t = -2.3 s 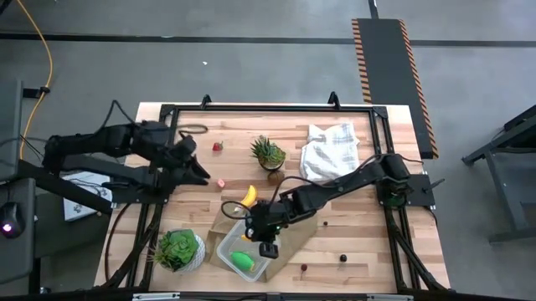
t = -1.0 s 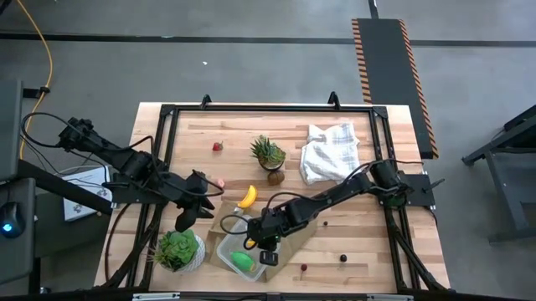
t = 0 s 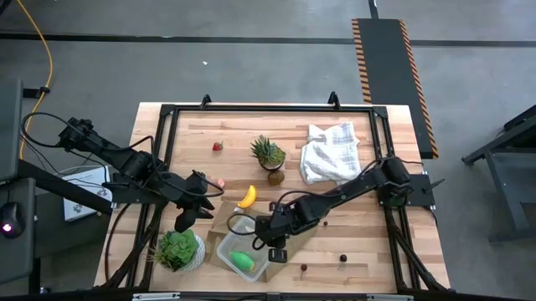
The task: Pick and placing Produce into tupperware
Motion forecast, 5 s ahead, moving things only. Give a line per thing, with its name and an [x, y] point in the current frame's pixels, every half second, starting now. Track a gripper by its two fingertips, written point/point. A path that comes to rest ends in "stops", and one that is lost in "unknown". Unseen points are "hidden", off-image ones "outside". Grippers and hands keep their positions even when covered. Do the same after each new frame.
robot's right gripper: [267, 242]/[267, 236] [278, 228]/[279, 222] [291, 216]/[292, 210] [311, 193]/[314, 187] [327, 191]/[331, 186] [315, 214]/[319, 210] [303, 205]/[306, 202] [298, 200]/[302, 197] [297, 198]/[301, 196] [279, 217]/[288, 212] [275, 211]/[285, 207]

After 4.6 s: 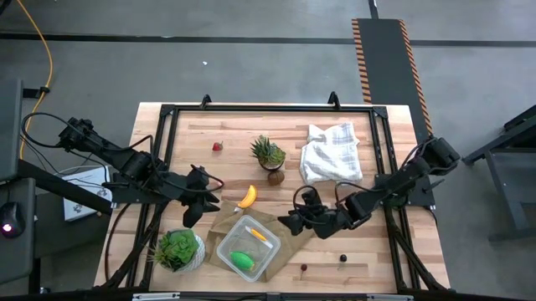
robot's left gripper: [219, 203]/[219, 210] [214, 208]/[214, 215] [214, 209]/[214, 216] [214, 209]/[214, 216] [215, 207]/[214, 215] [215, 207]/[214, 215] [214, 207]/[214, 215] [213, 207]/[213, 214] [212, 208]/[212, 215] [211, 208]/[211, 215] [208, 206]/[208, 214]
robot's right gripper: [278, 218]/[288, 213] [274, 209]/[285, 206] [271, 200]/[281, 199] [270, 198]/[280, 196] [269, 204]/[280, 198] [271, 201]/[284, 192] [270, 205]/[282, 197] [266, 216]/[279, 207] [262, 217]/[279, 204] [270, 210]/[288, 199] [276, 202]/[295, 191]

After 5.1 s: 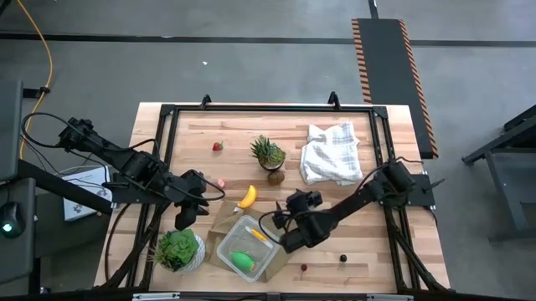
robot's right gripper: [277, 201]/[296, 191] [278, 208]/[296, 198] [275, 206]/[294, 196] [271, 195]/[290, 185] [271, 195]/[290, 184] [272, 192]/[291, 183] [267, 192]/[285, 182] [266, 188]/[284, 178] [267, 188]/[285, 180] stops

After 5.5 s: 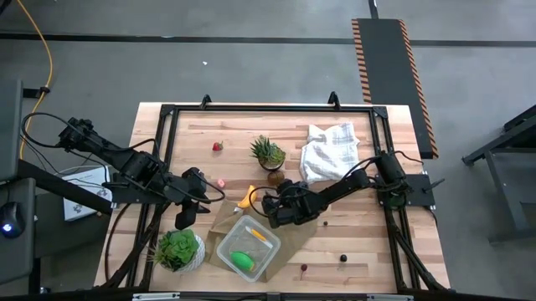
robot's right gripper: [266, 192]/[284, 184] [265, 189]/[283, 181] [265, 186]/[284, 178] [266, 184]/[284, 176] stops

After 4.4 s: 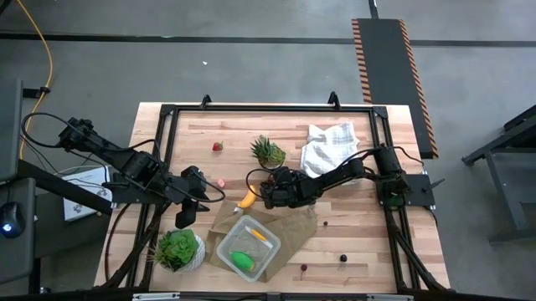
robot's right gripper: [265, 182]/[283, 174] [265, 182]/[283, 174] [265, 181]/[283, 174] [265, 181]/[283, 173] [266, 181]/[282, 174] [265, 181]/[282, 174] [265, 181]/[281, 174] [266, 181]/[280, 174] [264, 182]/[278, 176] [258, 186]/[272, 179] [249, 187]/[263, 179]

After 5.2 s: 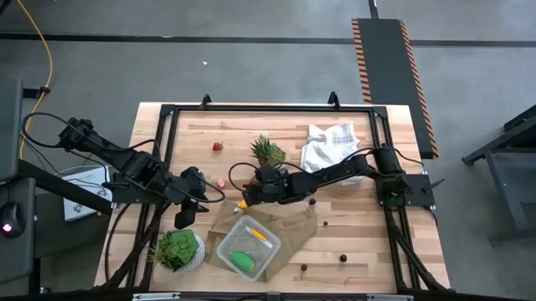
robot's left gripper: [208, 203]/[208, 211] [200, 211]/[199, 219] [199, 210]/[197, 217] [202, 204]/[202, 212] [217, 191]/[218, 199] [219, 179]/[219, 186] [211, 177]/[209, 184] stops
robot's right gripper: [248, 186]/[262, 178] [252, 183]/[267, 173] [265, 195]/[280, 183] [278, 216]/[292, 202] [262, 252]/[274, 234] [248, 254]/[260, 238] [241, 247]/[255, 235] [239, 252]/[254, 241] stops

